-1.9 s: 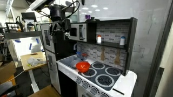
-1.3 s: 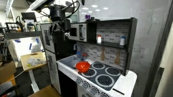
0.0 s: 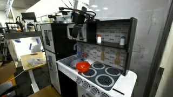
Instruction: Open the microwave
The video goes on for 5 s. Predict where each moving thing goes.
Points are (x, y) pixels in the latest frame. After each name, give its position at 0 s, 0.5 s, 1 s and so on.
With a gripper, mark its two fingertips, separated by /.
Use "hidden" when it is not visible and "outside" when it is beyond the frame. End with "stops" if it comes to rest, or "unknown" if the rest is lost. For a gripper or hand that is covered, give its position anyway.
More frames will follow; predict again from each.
gripper: (74, 43)/(75, 39) (73, 43)/(78, 38) (75, 41)/(83, 36) (77, 38)/(86, 33) (77, 38)/(86, 33) (77, 38)/(86, 33) (77, 38)/(86, 33) (77, 38)/(86, 33) (77, 38)/(86, 33) (77, 38)/(87, 33) (72, 36)/(84, 32)

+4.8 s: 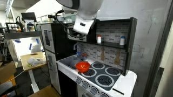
gripper: (75, 38)/(86, 33) (67, 33)/(79, 28) (66, 30)/(77, 26) (69, 33)/(80, 29) (73, 35)/(83, 31) (75, 36)/(84, 32) (73, 35)/(83, 31) (70, 35)/(80, 32) (69, 35)/(79, 33) (70, 33)/(81, 31) (69, 32)/(80, 30)

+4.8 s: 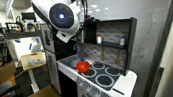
gray toy microwave door: (75, 33) (75, 33) (75, 33) (75, 33) (75, 33) (75, 33) (73, 33) hidden hidden (64, 33) (61, 33)
gripper: (69, 32)/(80, 30) (69, 32)/(80, 30) (69, 34)/(81, 33) (72, 36)/(84, 34) (75, 34)/(86, 32) (71, 32)/(81, 30) (67, 33)/(78, 32) (65, 34)/(75, 33) (58, 35)/(69, 33) (50, 33)/(62, 32) (45, 31)/(58, 29)

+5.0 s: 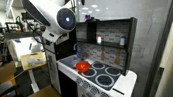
gray toy microwave door: (61, 33) (60, 33) (59, 33) (56, 33) (55, 33) (53, 33) stops
gripper: (45, 31)/(58, 29) (45, 30)/(57, 28) (45, 32)/(57, 31) (44, 33)/(56, 31) (41, 33)/(53, 32) (39, 33)/(51, 32) (37, 33)/(49, 32) (35, 33)/(47, 31) (37, 36)/(49, 34) (40, 44)/(53, 41) (40, 44)/(52, 38)

